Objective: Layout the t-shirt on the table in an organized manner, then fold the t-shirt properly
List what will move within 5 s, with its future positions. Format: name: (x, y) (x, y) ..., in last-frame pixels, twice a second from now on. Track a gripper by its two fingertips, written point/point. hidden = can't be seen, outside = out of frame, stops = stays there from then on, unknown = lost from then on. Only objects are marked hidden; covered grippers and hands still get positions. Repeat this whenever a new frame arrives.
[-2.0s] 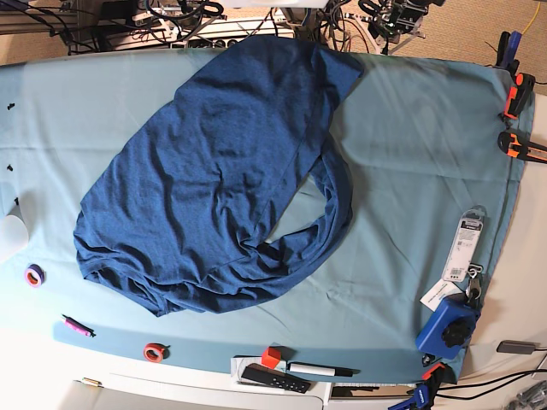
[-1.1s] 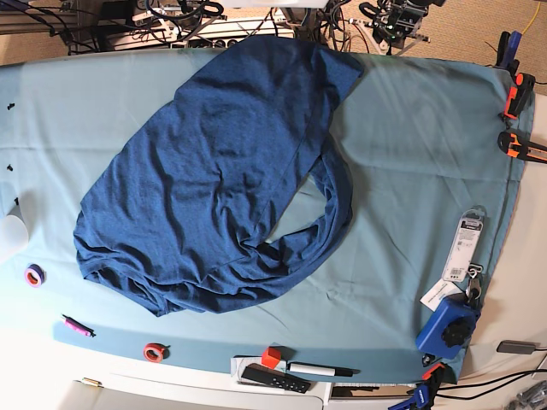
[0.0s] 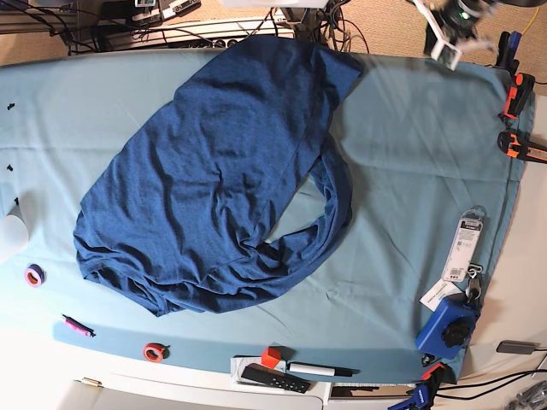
robot's left gripper: (428, 56)/(428, 56) (411, 88)/(410, 88) (412, 143)/(411, 142) (400, 188)/(400, 188) (395, 181)/(377, 170) (395, 181)/(377, 171) (393, 181)/(375, 171) (386, 175)/(369, 163) (383, 173)/(366, 160) (362, 123)/(343, 102) (365, 103)/(347, 83)
robot's right gripper: (149, 1)/(148, 1) (144, 59)/(144, 59) (136, 132)/(136, 132) (98, 210)/(97, 210) (125, 258)/(108, 260) (166, 293)/(141, 296) (178, 291)/(154, 292) (177, 276)/(154, 277) (153, 276)/(151, 276) stops

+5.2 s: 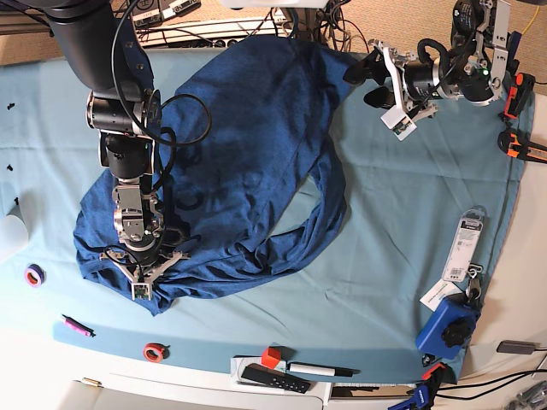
blue t-shirt: (218, 179) (218, 179) (218, 179) (224, 189) (230, 199) (236, 241) (236, 304) (231, 319) (244, 295) (249, 267) (240, 238)
robot's left gripper: (366, 104)/(348, 84) (362, 103)/(343, 86) (341, 86)/(325, 69) (332, 91)/(331, 91) (346, 179)/(345, 178) (366, 325)/(365, 324) outside outside (392, 376)/(391, 376) (385, 279)/(385, 279) (400, 234)/(399, 234)
robot's right gripper: (153, 276)/(151, 276) (153, 275)/(151, 275) (153, 275)/(151, 275) (153, 275)/(151, 275) (134, 336)/(132, 336) (121, 378)/(119, 377) outside outside (92, 342)/(90, 341) (100, 267)/(98, 267) (66, 184)/(64, 184)

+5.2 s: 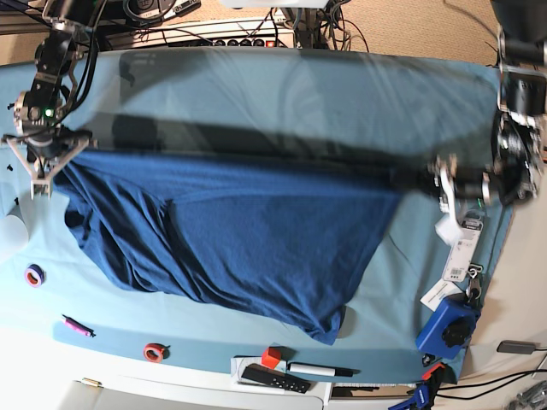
blue t-shirt: (237, 227) (239, 218) (241, 209) (242, 202) (242, 198) (242, 197) (242, 197) (242, 197) (241, 197) (239, 196) (236, 195)
robot's left gripper: (397, 198)/(396, 198) (392, 144)/(391, 144) (380, 116)/(379, 116) (395, 133)/(386, 124) (420, 167)/(409, 154) (511, 240)/(495, 230) (511, 236)/(495, 226) (505, 234)/(489, 224) (504, 234)/(488, 224) (498, 232)/(482, 223) (499, 232)/(483, 223)
robot's right gripper: (58, 159)/(57, 159) (63, 128)/(62, 128) (57, 126)/(55, 126) (65, 127)/(49, 129) (26, 147)/(9, 147) (57, 212)/(40, 210) (139, 252)/(118, 249) (183, 257)/(162, 254) (163, 276)/(163, 276) (144, 292)/(144, 292) (140, 251)/(139, 251)

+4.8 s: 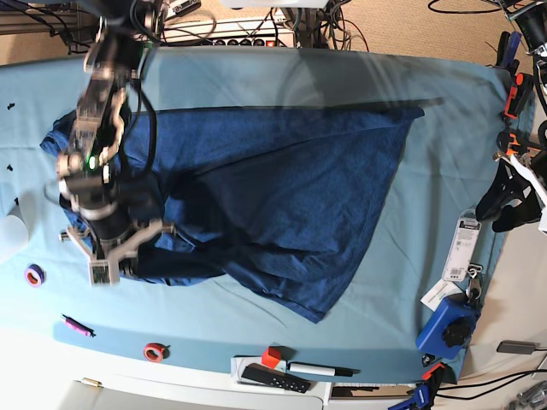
robot's left gripper: (499, 232)/(483, 223) (499, 232)/(483, 223) (489, 229)/(473, 219) (379, 214)/(364, 198) (354, 222)/(339, 206) (357, 228)/(342, 211) (359, 226)/(343, 210) (361, 227)/(345, 212) (360, 227)/(345, 212) (360, 227)/(345, 212) (348, 225)/(331, 206)
robot's right gripper: (140, 268)/(139, 268) (141, 229)/(140, 229) (153, 165)/(148, 166) (176, 205)/(149, 207) (201, 242)/(180, 242) (223, 233)/(205, 234) (204, 260)/(203, 260) (195, 215)/(194, 215) (197, 164)/(196, 164) (239, 163)/(238, 164) (259, 132)/(239, 145)

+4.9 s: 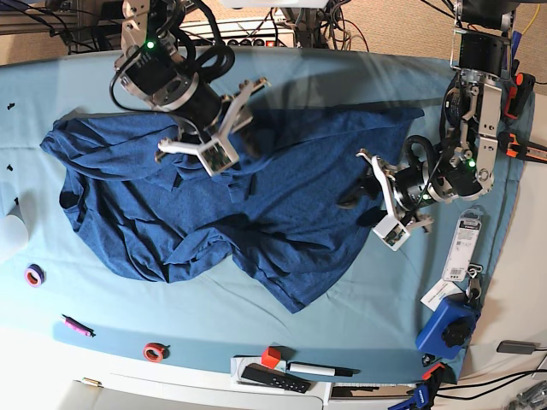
robot's left gripper: (359, 226)/(341, 209) (273, 193)/(258, 171) (249, 190)/(234, 170) (242, 198)/(242, 197) (281, 222)/(273, 213) (244, 200)/(229, 182) (253, 204)/(243, 193) (250, 214)/(248, 212) (313, 251)/(311, 250) (352, 211)/(351, 210) (379, 174)/(378, 173)
robot's right gripper: (258, 144)/(241, 155) (216, 135)/(195, 145) (140, 133)/(119, 137) (131, 131)/(111, 133) stops

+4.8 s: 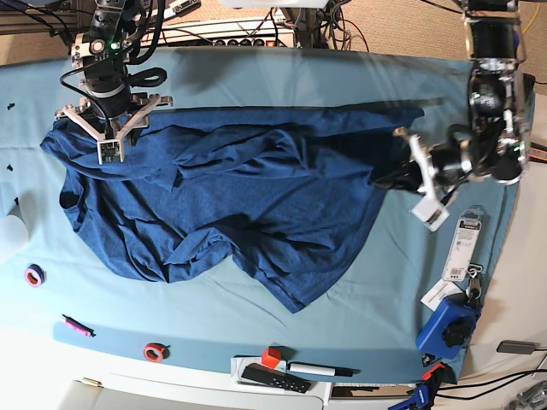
robot's left gripper: (375, 188)/(374, 187) (382, 167)/(373, 158) (451, 205)/(435, 194) (504, 221)/(487, 211) (503, 222)/(487, 212) (503, 222)/(487, 212) (504, 209)/(488, 202) (463, 145)/(444, 142) (416, 130)/(397, 125) (413, 145)/(392, 141) (377, 155)/(355, 149)
robot's right gripper: (134, 134)/(114, 136) (134, 134)/(114, 136) (87, 138)/(60, 135) (49, 100)/(33, 87) (68, 134)/(62, 120) (76, 147)/(75, 132) (83, 144)/(83, 143) stops

